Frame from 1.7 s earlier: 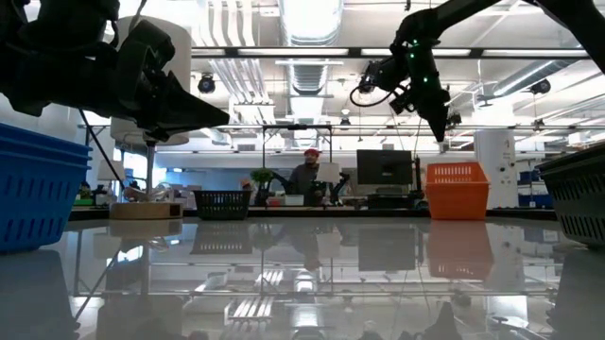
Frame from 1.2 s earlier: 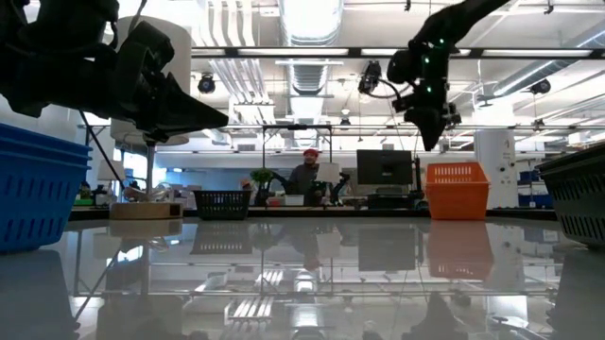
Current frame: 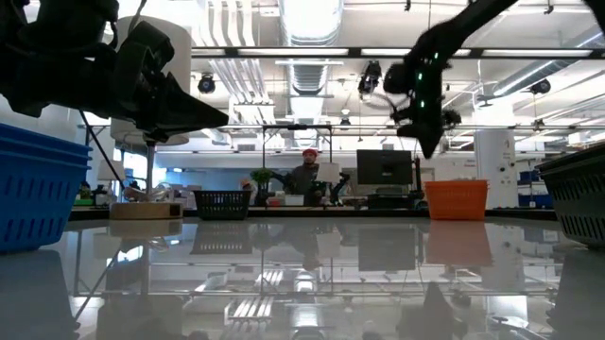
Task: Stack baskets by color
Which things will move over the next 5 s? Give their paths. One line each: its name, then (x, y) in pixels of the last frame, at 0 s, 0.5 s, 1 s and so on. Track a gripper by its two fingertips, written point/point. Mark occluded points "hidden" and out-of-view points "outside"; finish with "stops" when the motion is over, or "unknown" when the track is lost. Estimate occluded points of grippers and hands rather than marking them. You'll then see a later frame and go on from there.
nested black plastic baskets: (591, 196) (591, 196) (591, 196) (580, 191) (528, 162) (371, 177) (255, 198) (238, 201) stops
robot's left gripper: (225, 119)/(225, 119) (225, 118)/(225, 118) (225, 118)/(225, 117) (225, 118)/(225, 117) (225, 118)/(225, 117) (224, 119)/(224, 118) (223, 123)/(222, 122) (220, 123)/(220, 123) (234, 114)/(234, 113) (247, 135)/(248, 134) (265, 170)/(265, 170)
robot's right gripper: (429, 155)/(430, 155) (427, 142)/(427, 142) (508, 120)/(502, 127) (594, 154)/(574, 163) (541, 176)/(540, 177) (309, 148)/(309, 148) (247, 180)/(248, 180) (284, 138)/(284, 138) (325, 127)/(325, 127) (367, 126)/(367, 126) (372, 131)/(372, 131)

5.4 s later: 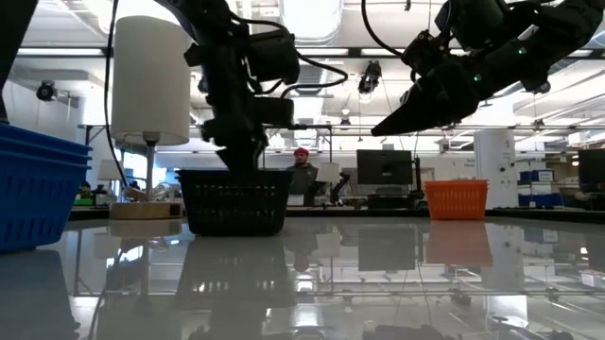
nested black plastic baskets: (235, 202) (226, 163) (230, 153) (225, 161) (220, 174) (219, 195) stops
robot's left gripper: (253, 192)/(252, 192) (244, 134)/(244, 134) (232, 126)/(232, 126) (228, 133)/(228, 133) (227, 147)/(227, 147) (228, 149)/(227, 152) (244, 150)/(245, 151) (246, 162)/(246, 162) (235, 177)/(235, 178) (244, 171)/(244, 172) (252, 189)/(252, 189)

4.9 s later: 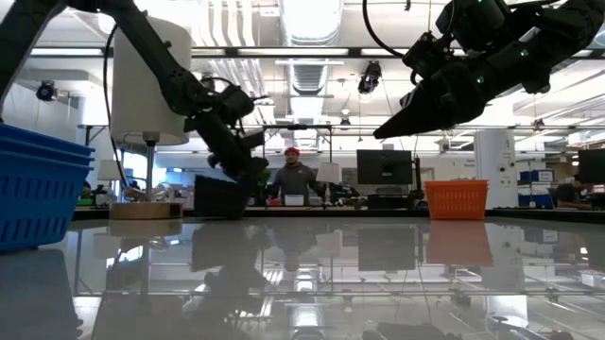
robot's left gripper: (253, 184)/(253, 184) (252, 171)/(252, 171) (232, 166)/(232, 166) (219, 189)/(219, 189) (248, 183)/(248, 183) (256, 147)/(256, 147) (243, 75)/(243, 75) (189, 87)/(189, 87) (162, 87)/(162, 87) (163, 109)/(163, 108) (165, 119)/(165, 118)
robot's right gripper: (374, 134)/(374, 134) (374, 135)/(374, 135) (374, 135)/(374, 135) (374, 134)/(374, 134) (374, 134)/(374, 134) (384, 132)/(384, 132) (437, 92)/(437, 92) (467, 93)/(467, 93) (467, 110)/(467, 110) (464, 113)/(464, 113) (473, 107)/(473, 107)

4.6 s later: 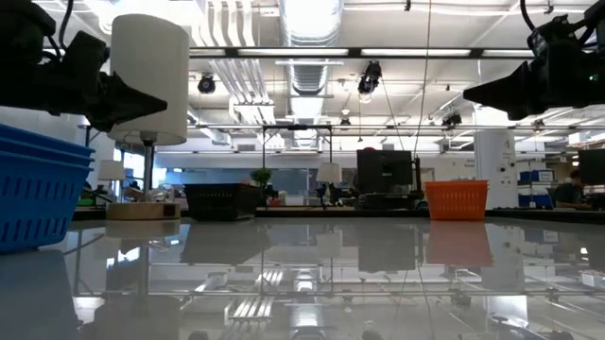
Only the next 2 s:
robot's left gripper: (164, 111)/(164, 111) (165, 120)/(165, 120) (165, 129)/(165, 128) (165, 134)/(165, 134) (165, 135)/(165, 135)
robot's right gripper: (464, 113)/(464, 113) (487, 101)/(487, 101) (531, 94)/(531, 94) (531, 91)/(531, 91) (508, 57)/(508, 57)

